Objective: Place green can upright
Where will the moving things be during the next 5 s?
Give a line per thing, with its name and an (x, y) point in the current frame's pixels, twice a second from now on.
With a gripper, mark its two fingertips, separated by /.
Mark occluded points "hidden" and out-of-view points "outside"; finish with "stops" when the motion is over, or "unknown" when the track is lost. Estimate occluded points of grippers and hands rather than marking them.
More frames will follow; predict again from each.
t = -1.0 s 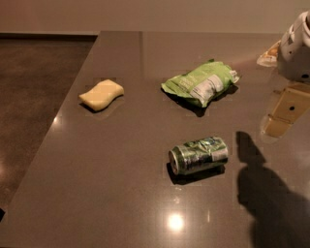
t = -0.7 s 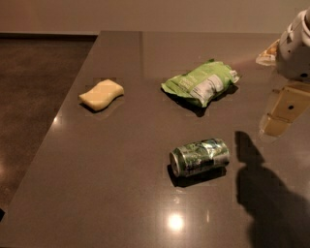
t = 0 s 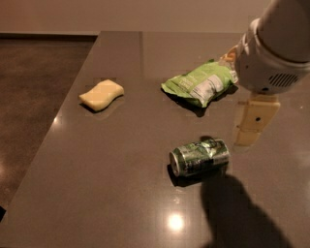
green soda can: (200, 157) (199, 157) (200, 157) (199, 157) (199, 155) (201, 148) (203, 141) (205, 133) (207, 124) (200, 123) (187, 119)
robot gripper: (240, 150)/(220, 62) (221, 167)/(189, 82) (204, 178)/(164, 103) (198, 185)/(158, 114) (198, 191)/(158, 122) (195, 178)/(166, 123) (193, 166)/(173, 124) (190, 153)/(178, 120) (189, 139)/(178, 108) (179, 132)/(174, 101) (166, 120)/(170, 90)

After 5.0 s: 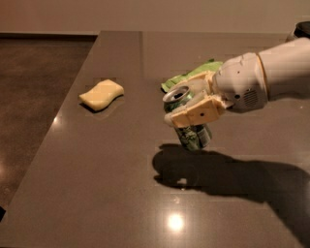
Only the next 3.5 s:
green soda can: (187, 119) (181, 112) (179, 111) (178, 113) (179, 114) (180, 116) stops
robot gripper: (166, 120)/(170, 90) (163, 110)/(168, 84) (162, 108)/(168, 84) (161, 110)/(170, 86) (162, 112)/(172, 87) (164, 114)/(175, 89) (163, 123)/(183, 84) (161, 131)/(191, 78)

